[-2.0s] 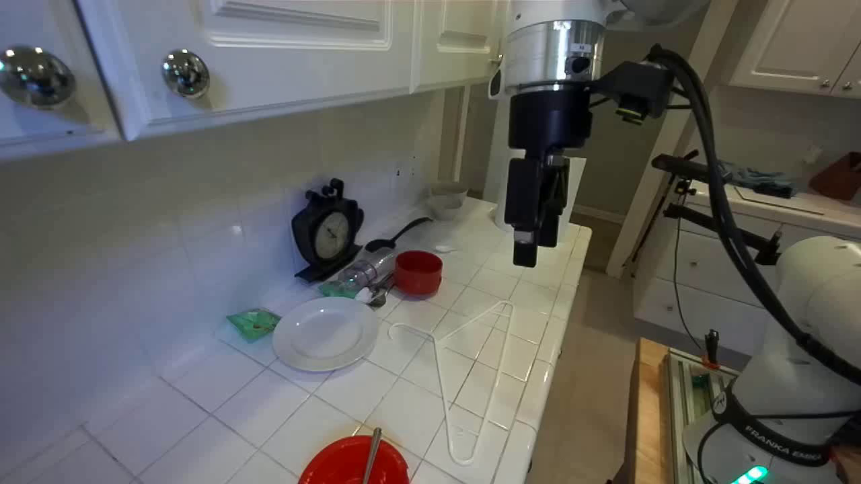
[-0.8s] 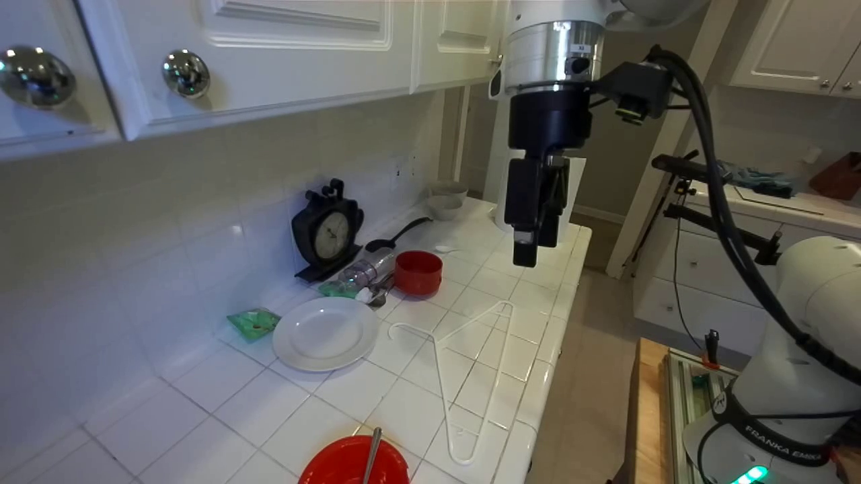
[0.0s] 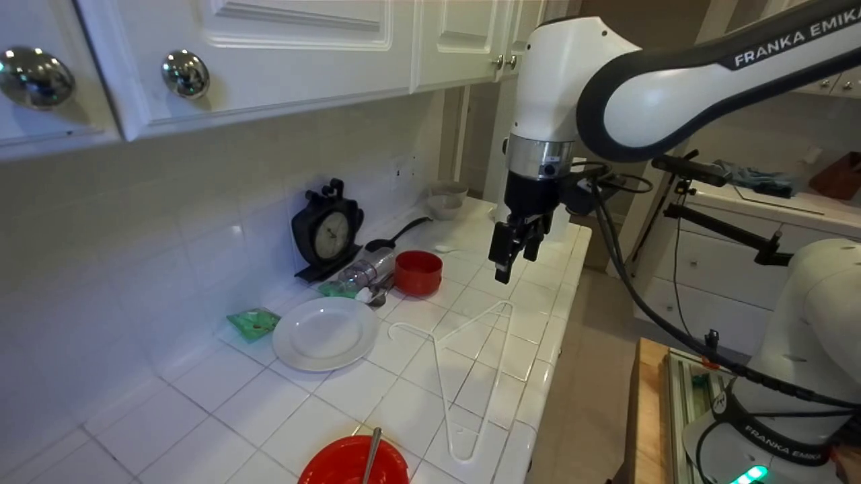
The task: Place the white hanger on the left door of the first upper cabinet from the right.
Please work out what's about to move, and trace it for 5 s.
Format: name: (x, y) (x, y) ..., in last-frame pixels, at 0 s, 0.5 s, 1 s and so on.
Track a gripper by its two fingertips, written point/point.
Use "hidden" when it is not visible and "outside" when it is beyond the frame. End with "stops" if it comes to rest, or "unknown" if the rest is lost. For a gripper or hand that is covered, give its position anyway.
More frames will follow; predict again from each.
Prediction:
gripper: (528, 258)/(503, 278) (526, 261)/(500, 282) (501, 270)/(473, 285) (466, 287)/(437, 300) (452, 310)/(424, 326) (447, 315)/(418, 329) (447, 315)/(418, 331) (447, 318)/(419, 333) (442, 325)/(420, 337) (434, 331)/(426, 335) (437, 333)/(427, 340)

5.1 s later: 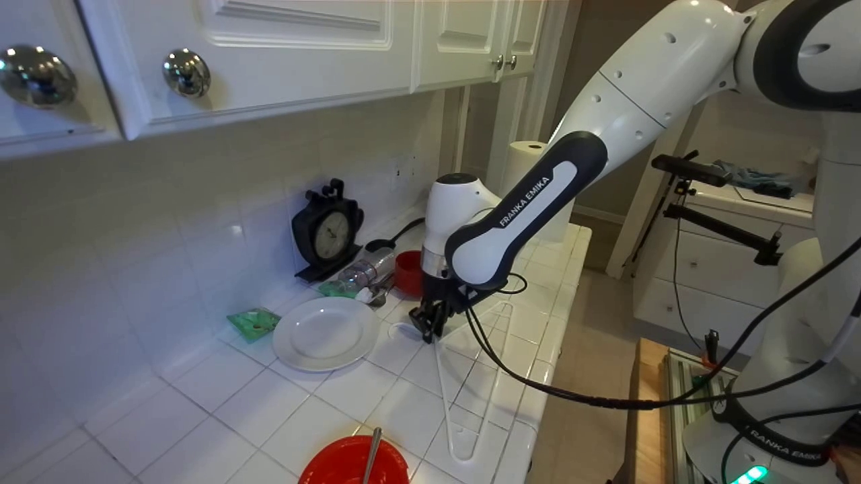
white plastic hanger: (465, 371) (468, 367) (464, 367) (476, 343) (489, 312) (503, 248) (512, 208) (539, 164) (568, 151) (571, 141) (560, 128)
gripper: (437, 334)/(427, 340) (435, 335)/(432, 337) (431, 331)/(428, 333) (442, 313)/(439, 314) (468, 264)/(465, 264) (491, 210)/(488, 210) (507, 168)/(503, 166) (542, 129)/(539, 127) (577, 116)/(575, 114) (577, 117)/(574, 115) (565, 85)/(562, 83)

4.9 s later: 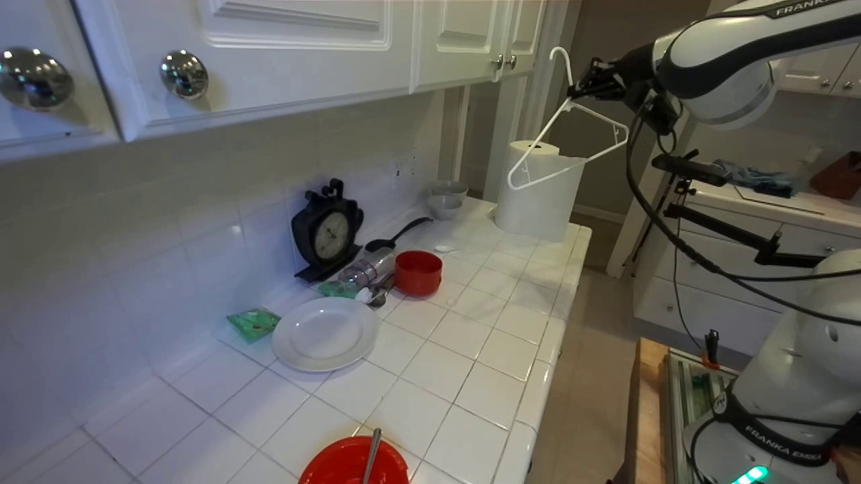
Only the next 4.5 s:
white plastic hanger: (566, 129) (543, 126) (520, 124) (504, 124) (496, 127) (489, 129) (488, 133) (484, 133) (479, 132) (476, 132)
gripper: (570, 93)/(568, 91) (548, 80)/(545, 78) (521, 81)/(519, 78) (510, 95)/(508, 93) (503, 96)/(501, 94) (498, 96)/(496, 94) (499, 105)/(494, 101) (507, 110)/(490, 98) (526, 124)/(501, 115) (545, 110)/(521, 101)

